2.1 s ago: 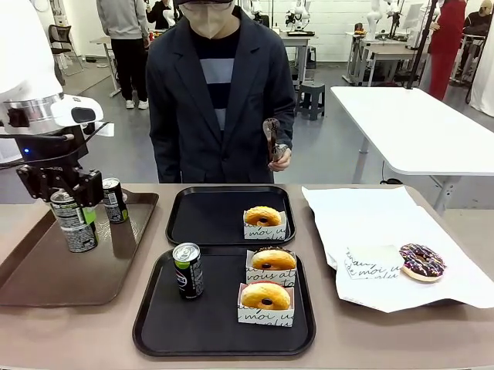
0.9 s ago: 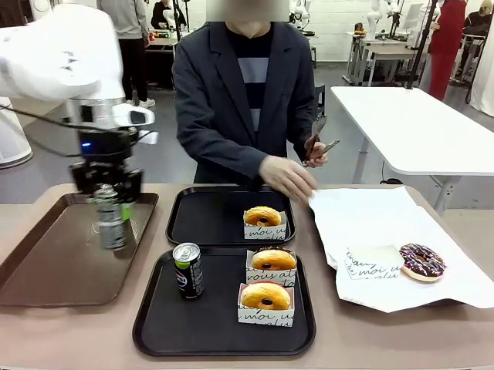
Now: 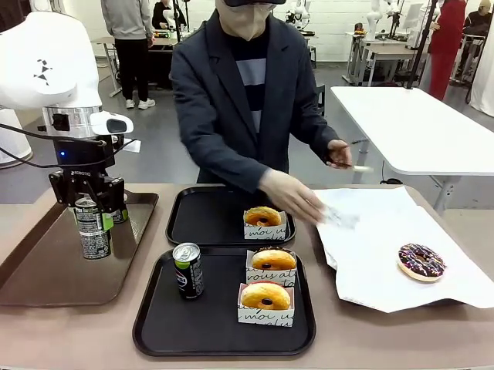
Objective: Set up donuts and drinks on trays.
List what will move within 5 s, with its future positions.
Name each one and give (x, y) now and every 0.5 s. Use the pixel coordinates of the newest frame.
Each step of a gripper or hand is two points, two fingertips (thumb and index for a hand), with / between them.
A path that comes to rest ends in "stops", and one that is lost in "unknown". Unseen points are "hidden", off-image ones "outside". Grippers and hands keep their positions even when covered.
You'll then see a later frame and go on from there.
black and green soda can: (93, 227) (96, 223) (132, 204) (167, 195) (189, 198) (193, 204) (177, 209) (144, 217) (82, 234) (149, 212) (192, 205)
white paper box with lettering: (335, 215) (249, 164) (220, 156) (228, 159) (240, 165) (242, 161) (252, 181) (263, 201) stops
chocolate sprinkle donut: (421, 262) (421, 262) (425, 268) (381, 227) (304, 152) (252, 143) (252, 167) (261, 191) stops
metal tongs: (350, 157) (382, 199) (401, 225) (370, 200) (314, 150) (285, 139) (300, 126) (318, 113) (315, 114) (302, 113) (293, 111)
hand on the left: (316, 207)/(327, 210) (232, 155)/(237, 169) (204, 146)/(209, 160) (212, 149)/(218, 162) (224, 155)/(231, 167) (227, 154)/(233, 163) (236, 172)/(242, 181) (241, 187)/(245, 198) (202, 171)/(200, 179) outside outside
hand on the right: (333, 155)/(347, 162) (362, 183)/(377, 189) (379, 201)/(394, 208) (361, 183)/(373, 191) (325, 149)/(330, 156) (307, 134)/(304, 144) (311, 129)/(313, 138) (317, 126)/(325, 134) (310, 128)/(316, 136) (293, 130)/(298, 139) (283, 128)/(288, 137)
robot's left gripper: (107, 229)/(85, 224) (107, 228)/(84, 224) (139, 205)/(118, 201) (188, 193)/(169, 189) (203, 202)/(186, 195) (203, 208)/(188, 201) (202, 203)/(187, 195) (151, 223)/(138, 214) (88, 239)/(75, 227) (157, 216)/(142, 207) (204, 208)/(189, 201)

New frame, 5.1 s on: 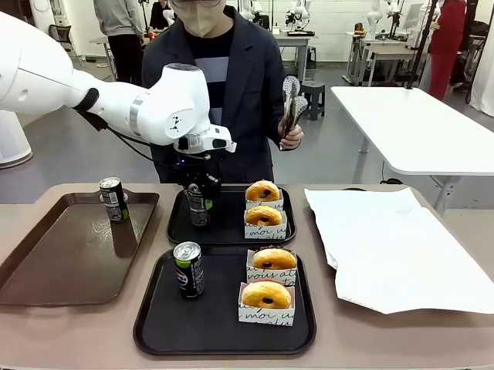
metal tongs: (291, 110) (291, 112) (300, 118) (304, 122) stops
hand on the right: (282, 127)/(286, 136) (282, 129)/(286, 138) (291, 133)/(295, 142) (293, 137)/(297, 146) stops
robot's left gripper: (207, 209)/(193, 202) (212, 212)/(192, 200) (213, 210)/(190, 197) (210, 207)/(185, 195) (168, 197)/(137, 183) (145, 207)/(114, 194) (149, 208)/(119, 195) (93, 177)/(60, 185) (42, 148)/(33, 179) (14, 179)/(19, 206) (7, 184)/(11, 213)

